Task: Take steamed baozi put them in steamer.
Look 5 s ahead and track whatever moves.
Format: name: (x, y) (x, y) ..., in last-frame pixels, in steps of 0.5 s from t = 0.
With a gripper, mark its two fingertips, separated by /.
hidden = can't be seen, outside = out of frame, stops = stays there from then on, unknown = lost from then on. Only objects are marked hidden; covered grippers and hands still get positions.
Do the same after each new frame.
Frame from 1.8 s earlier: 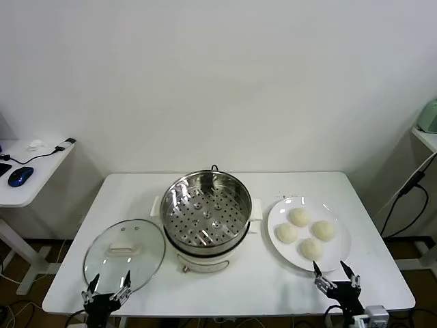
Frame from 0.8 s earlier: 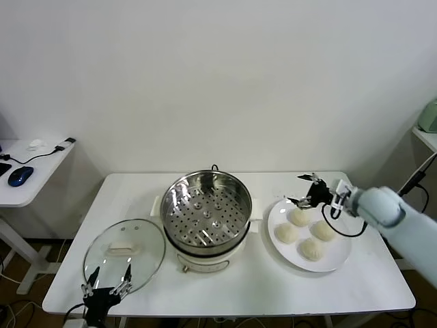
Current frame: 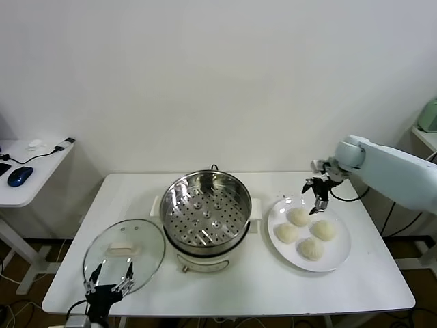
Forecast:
white baozi: (300, 217) (300, 217) (299, 217) (297, 204) (276, 197) (242, 196) (213, 196) (210, 196) stops
robot's right gripper: (305, 195)/(311, 216) (300, 202)/(305, 222) (299, 208)/(303, 227) (297, 198)/(301, 213) (246, 158)/(259, 175) (212, 190)/(233, 196) (203, 194)/(222, 197) (197, 192)/(219, 196) (210, 174)/(235, 183) (289, 175)/(307, 196) (297, 210)/(306, 233)

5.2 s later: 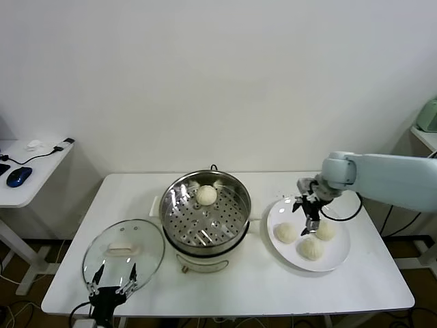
white baozi: (287, 233) (286, 233) (285, 226) (281, 196) (225, 180) (192, 200) (183, 211) stops
robot's left gripper: (104, 265)/(134, 263) (103, 266)/(134, 264) (102, 266)/(133, 264) (106, 262)/(137, 261) (109, 257)/(139, 256) (109, 257)/(140, 256) (110, 257)/(141, 256) (112, 256)/(143, 255) (111, 254)/(142, 254) (108, 256)/(139, 255) (107, 259)/(138, 257)
robot's right gripper: (293, 214)/(300, 237) (287, 220)/(291, 242) (286, 223)/(289, 240) (282, 183)/(285, 201) (218, 170)/(219, 190) (193, 196)/(194, 215) (185, 201)/(186, 221) (193, 189)/(196, 214) (281, 180)/(289, 205) (316, 217)/(324, 242) (315, 232)/(321, 256)

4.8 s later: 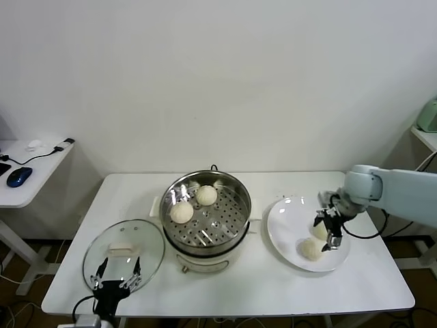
white baozi: (311, 249) (311, 249) (311, 248) (310, 233) (272, 227) (225, 224) (206, 232) (203, 235) stops
robot's right gripper: (317, 229)/(323, 254) (311, 233)/(316, 257) (311, 237)/(316, 259) (308, 224)/(314, 244) (256, 176)/(270, 194) (207, 213)/(230, 222) (193, 232)/(217, 236) (192, 226)/(221, 230) (254, 170)/(277, 187) (316, 189)/(327, 211) (326, 212)/(333, 234)

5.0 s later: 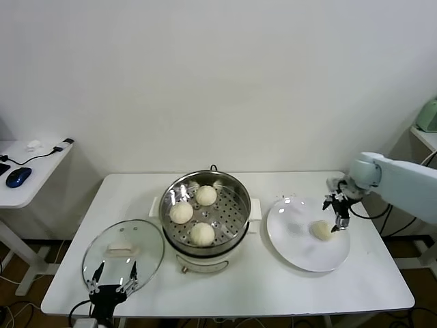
white baozi: (324, 230) (323, 230) (314, 211) (283, 191) (237, 190) (226, 208) (225, 211) stops
robot's left gripper: (104, 262)/(135, 261) (105, 263)/(136, 262) (105, 262)/(136, 261) (108, 256)/(140, 255) (108, 253)/(139, 252) (108, 254)/(139, 253) (108, 255)/(139, 254) (109, 255)/(140, 254) (108, 243)/(140, 244) (104, 229)/(137, 232) (90, 224)/(125, 229)
robot's right gripper: (326, 212)/(333, 234) (323, 220)/(329, 242) (323, 215)/(328, 233) (279, 169)/(284, 189) (233, 186)/(238, 207) (228, 202)/(232, 222) (225, 199)/(230, 223) (217, 168)/(218, 193) (257, 123)/(243, 144) (307, 151)/(285, 163) (326, 217)/(302, 223)

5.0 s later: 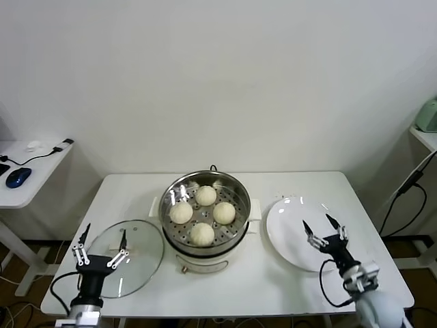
glass lid with white handle: (124, 258) (124, 258) (124, 258) (124, 258) (124, 258) (122, 257) (108, 247) (97, 222) (119, 206) (153, 206) (187, 206)
robot's left gripper: (90, 224)/(125, 229) (101, 242)/(121, 253) (107, 243)/(120, 256) (108, 238)/(118, 252) (110, 235)/(118, 247) (112, 240)/(114, 243) (102, 234)/(103, 235) (71, 200)/(73, 201) (108, 182)/(109, 183) (161, 181)/(161, 183) (192, 180)/(192, 182)
robot's right gripper: (326, 217)/(302, 223) (327, 237)/(302, 240) (328, 245)/(302, 247) (329, 247)/(303, 249) (328, 250)/(302, 252) (329, 251)/(302, 253) (331, 249)/(305, 252) (334, 248)/(307, 250) (332, 249)/(305, 252) (333, 254)/(306, 257) (338, 257)/(310, 259)

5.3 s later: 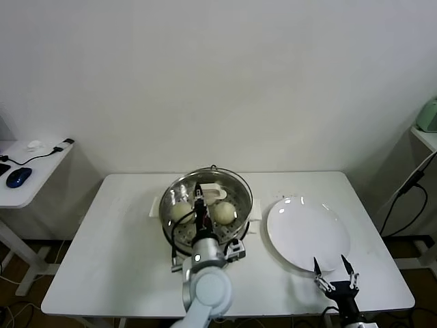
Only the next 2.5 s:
robot's left gripper: (197, 183)/(198, 184) (195, 187)/(195, 188) (194, 188)/(194, 191) (193, 184)/(198, 198) (170, 179)/(190, 197) (108, 201)/(140, 208)
robot's right gripper: (341, 257)/(313, 259) (339, 258)/(311, 260) (338, 257)/(311, 259) (336, 257)/(308, 260) (332, 253)/(305, 256) (336, 248)/(308, 248)

